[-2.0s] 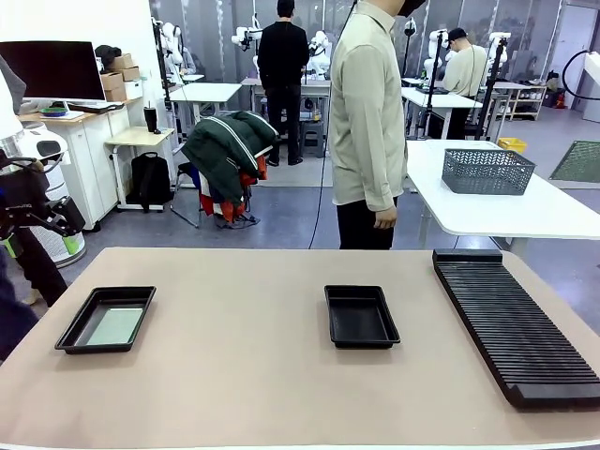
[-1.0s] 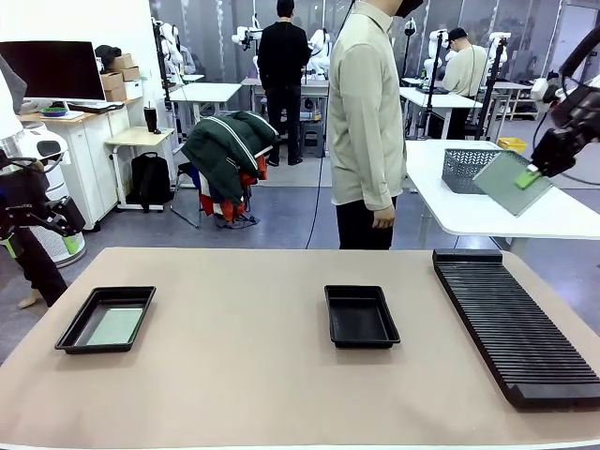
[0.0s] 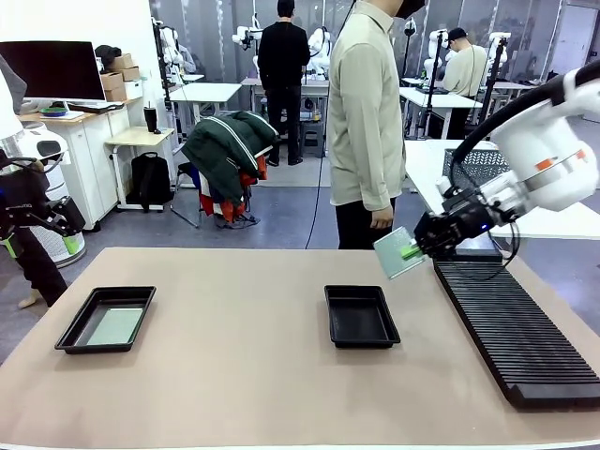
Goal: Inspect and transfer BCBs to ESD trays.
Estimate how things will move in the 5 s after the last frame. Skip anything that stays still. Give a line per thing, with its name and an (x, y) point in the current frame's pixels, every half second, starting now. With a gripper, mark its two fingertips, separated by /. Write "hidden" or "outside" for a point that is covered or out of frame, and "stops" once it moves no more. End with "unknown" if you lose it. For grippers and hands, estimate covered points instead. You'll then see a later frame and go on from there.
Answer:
green circuit board: (399, 252) (374, 278) (362, 293) (360, 301) (358, 309) (359, 310) (359, 311) (361, 316) (361, 323) stops
robot's right gripper: (403, 256)/(403, 255) (371, 282)/(370, 282) (360, 301)/(359, 301) (360, 313)/(360, 312) (360, 313)/(360, 312) (360, 313)/(357, 309) (364, 314)/(355, 303) (381, 317)/(355, 301) (409, 305)/(369, 294) (423, 294)/(380, 288) (423, 294)/(380, 287)

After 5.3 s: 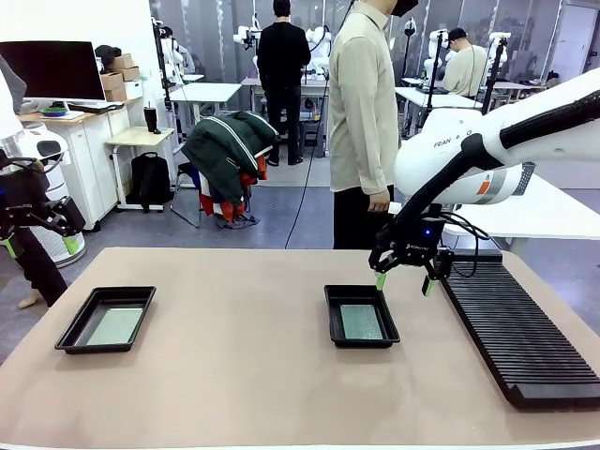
robot's left gripper: (73, 251)/(23, 253) (73, 251)/(23, 253) (79, 251)/(30, 252) (170, 250)/(125, 247) (265, 274)/(220, 273) (323, 288)/(279, 294) (356, 296)/(313, 301) (363, 302)/(322, 304) (356, 308)/(317, 310) (350, 309)/(311, 310) (348, 308)/(310, 309)
robot's right gripper: (423, 294)/(380, 287) (423, 294)/(380, 287) (425, 294)/(382, 287) (425, 294)/(383, 288) (427, 293)/(385, 286) (453, 293)/(414, 281) (465, 296)/(428, 285) stops

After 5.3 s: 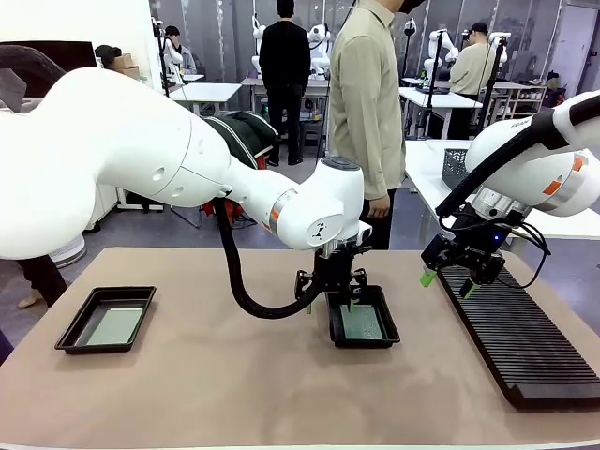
green circuit board: (361, 323) (361, 323) (361, 323) (361, 323) (361, 323) (361, 322) (361, 322) (356, 317) (347, 308) (338, 300) (279, 293)
black plastic tray: (361, 317) (361, 317) (361, 317) (361, 317) (361, 317) (361, 317) (362, 316) (356, 311) (345, 302) (335, 293) (274, 287)
robot's left gripper: (347, 309)/(311, 309) (342, 312)/(316, 312) (337, 312)/(322, 312) (332, 313)/(328, 313) (331, 313)/(330, 313) (331, 313)/(330, 313) (331, 313)/(330, 313) (334, 307)/(333, 307) (325, 303)/(324, 303) (308, 290)/(307, 290) (251, 283)/(250, 283)

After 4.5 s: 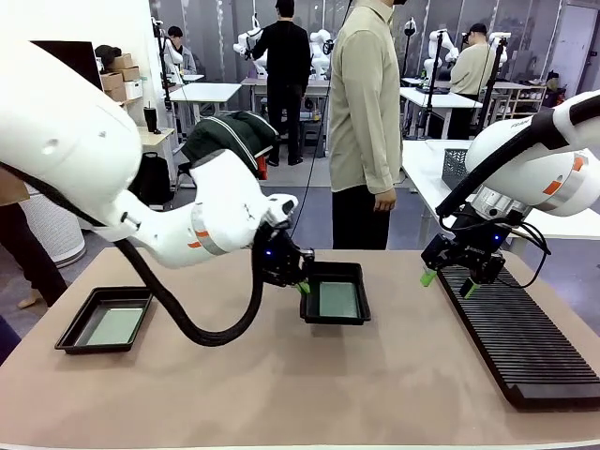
green circuit board: (338, 300) (279, 293) (241, 303) (203, 313) (198, 320) (201, 324) stops
black plastic tray: (335, 293) (274, 287) (235, 296) (197, 306) (192, 313) (194, 318) stops
robot's left gripper: (308, 290)/(307, 290) (251, 283)/(250, 283) (188, 288)/(187, 289) (164, 301)/(163, 301) (165, 312)/(164, 312) (171, 317)/(170, 317) (172, 317)/(171, 317) (173, 317)/(170, 318) (179, 308)/(160, 314) (176, 296)/(141, 303) (157, 289)/(112, 290)

